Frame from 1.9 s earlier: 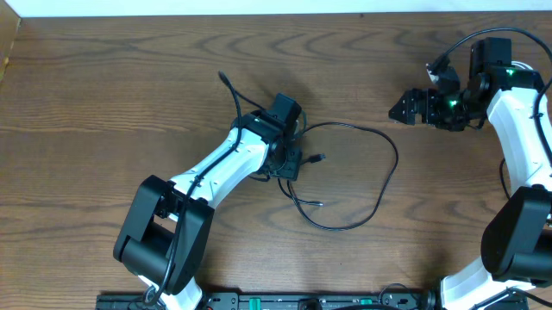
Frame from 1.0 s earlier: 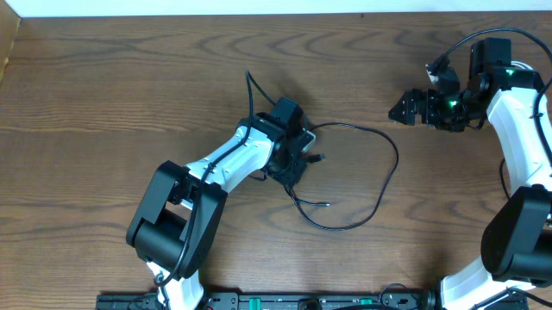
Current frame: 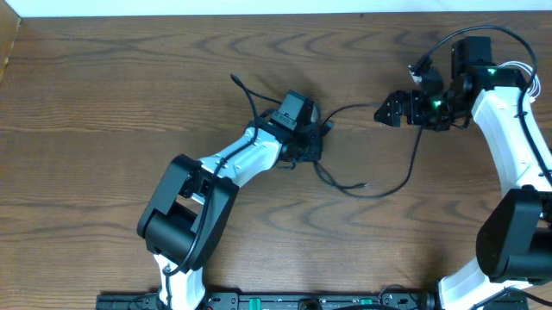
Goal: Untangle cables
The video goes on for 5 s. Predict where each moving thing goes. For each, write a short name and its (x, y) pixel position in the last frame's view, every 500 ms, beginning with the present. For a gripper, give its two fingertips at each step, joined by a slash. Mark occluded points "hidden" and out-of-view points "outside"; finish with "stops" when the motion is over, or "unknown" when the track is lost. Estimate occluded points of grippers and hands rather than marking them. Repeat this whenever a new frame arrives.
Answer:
long black cable: (363, 155) (365, 148) (365, 148) (365, 148) (365, 148) (368, 142) (371, 136) (379, 108) (397, 98) (396, 111) (387, 121)
robot's left gripper: (323, 148)/(326, 149) (282, 136)/(299, 135) (217, 127)/(237, 121) stops
robot's right gripper: (376, 117)/(408, 120) (349, 114)/(382, 118) (322, 125)/(344, 125) (306, 151)/(324, 150) (307, 154)/(319, 153) (313, 154)/(318, 153) (321, 154)/(321, 154) (403, 35)/(403, 35) (532, 23)/(532, 23) (432, 74)/(432, 74) (355, 130)/(355, 130)

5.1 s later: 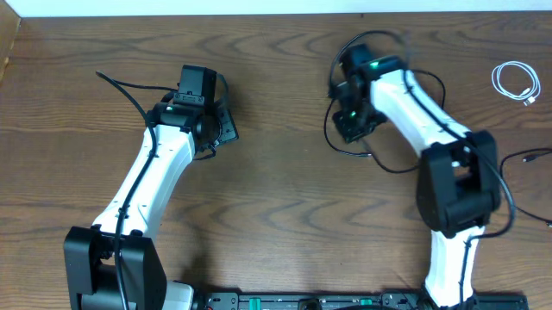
long black cable: (386, 122) (386, 123) (386, 123) (389, 125) (405, 120) (430, 110) (457, 99) (507, 127) (513, 133) (509, 146) (509, 148)
robot's right gripper: (349, 138)/(349, 138) (337, 149)/(347, 144) (338, 158)/(347, 152) (344, 153)/(344, 153) (367, 131)/(367, 131) (521, 15)/(521, 15) outside outside outside (529, 83)/(529, 83) outside

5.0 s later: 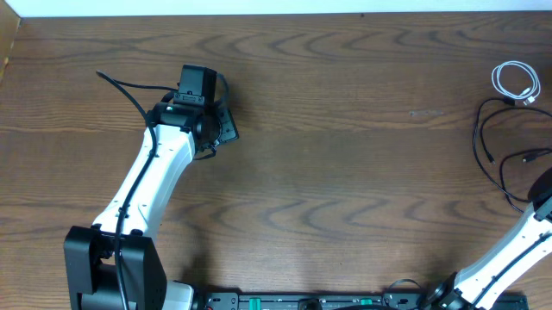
robot's right gripper: outside (510, 40)/outside (481, 68)/(546, 73) (498, 76)/outside (483, 62)/outside (448, 86)/(514, 80) (429, 145)/(487, 140) (416, 167)/(469, 163) (409, 174)/(458, 171) stops

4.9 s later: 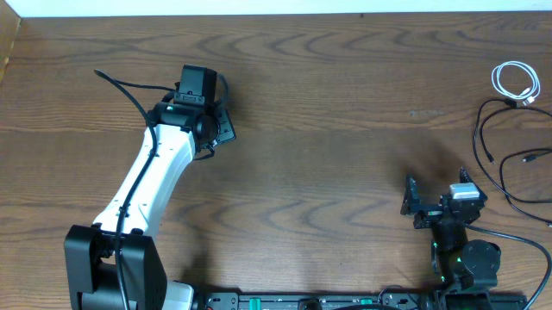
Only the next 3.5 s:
robot's left gripper: (209, 130)/(231, 123) (202, 111)/(225, 105) (191, 96)/(218, 99) (175, 152)/(202, 156) (182, 170)/(208, 174) stops

